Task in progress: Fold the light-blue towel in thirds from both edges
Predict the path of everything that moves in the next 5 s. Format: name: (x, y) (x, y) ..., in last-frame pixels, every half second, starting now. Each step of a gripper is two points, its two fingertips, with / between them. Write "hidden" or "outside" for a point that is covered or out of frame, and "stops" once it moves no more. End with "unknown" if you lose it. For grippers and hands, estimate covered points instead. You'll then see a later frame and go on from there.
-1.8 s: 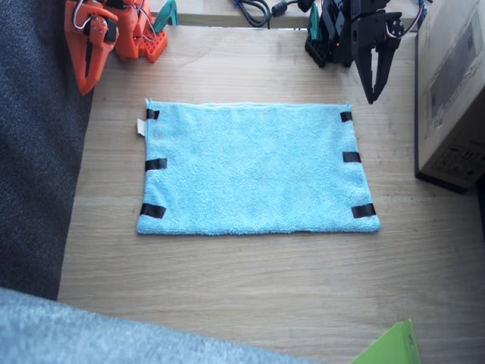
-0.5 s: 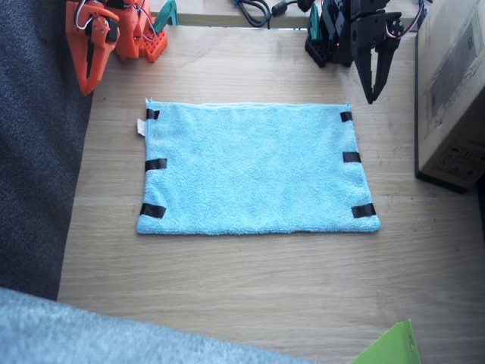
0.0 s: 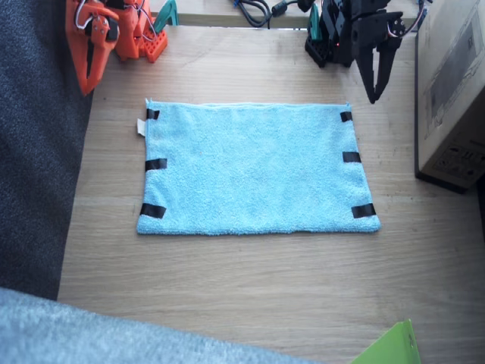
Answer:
left gripper: (84, 96)/(87, 94) (99, 114)/(104, 112) (123, 129)/(137, 126) (137, 140)/(156, 134) (142, 147)/(164, 140) (143, 152)/(165, 144) stops
right gripper: (372, 104)/(377, 100) (388, 105)/(392, 102) (386, 112)/(392, 110) (381, 115)/(389, 113) (377, 115)/(385, 113) (374, 117)/(386, 116) (360, 128)/(378, 128) (349, 137)/(369, 138) (345, 140)/(363, 142) (345, 141)/(357, 140) (345, 142)/(352, 139)

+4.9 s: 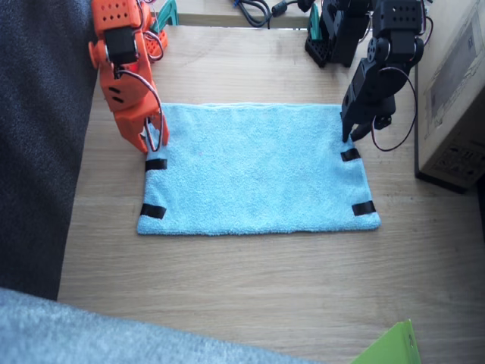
light-blue towel: (255, 168) (255, 168) (255, 167) (256, 166) (266, 167) (274, 167) (279, 167) (282, 165) (281, 165) (279, 164) (274, 164)
left gripper: (146, 154)/(165, 146) (148, 150)/(163, 143) (151, 145)/(160, 140) (158, 141)/(163, 137) (184, 137)/(189, 133) (210, 136)/(214, 132) (233, 142)/(237, 135) (236, 139)/(245, 123) (189, 154)/(202, 141) (142, 168)/(158, 159) (119, 168)/(137, 161)
right gripper: (345, 142)/(352, 140) (344, 141)/(352, 139) (344, 140)/(351, 138) (343, 140)/(351, 138) (343, 140)/(351, 138) (343, 140)/(351, 138) (343, 140)/(351, 138) (342, 139)/(350, 137) (335, 131)/(343, 130) (329, 122)/(336, 123) (310, 122)/(314, 119)

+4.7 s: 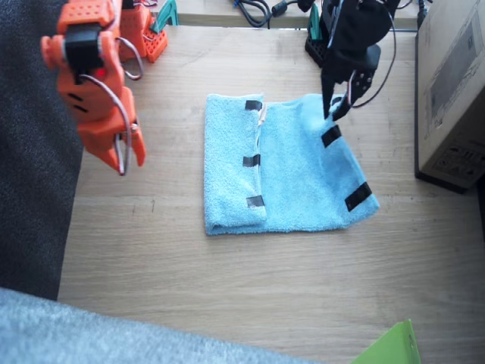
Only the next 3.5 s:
light-blue towel: (279, 164) (271, 164) (263, 164) (256, 165) stops
left gripper: (124, 174)/(141, 166) (116, 164)/(134, 158) (108, 155)/(128, 150) (102, 143)/(123, 140) (103, 123)/(123, 120) (99, 109)/(112, 108) (95, 104)/(101, 102) (94, 100)/(97, 99)
right gripper: (326, 119)/(333, 120) (300, 124)/(301, 118) (274, 130)/(270, 117) (268, 132)/(263, 115) (345, 119)/(357, 111) (383, 110)/(404, 106) (376, 106)/(395, 103) (374, 104)/(393, 102)

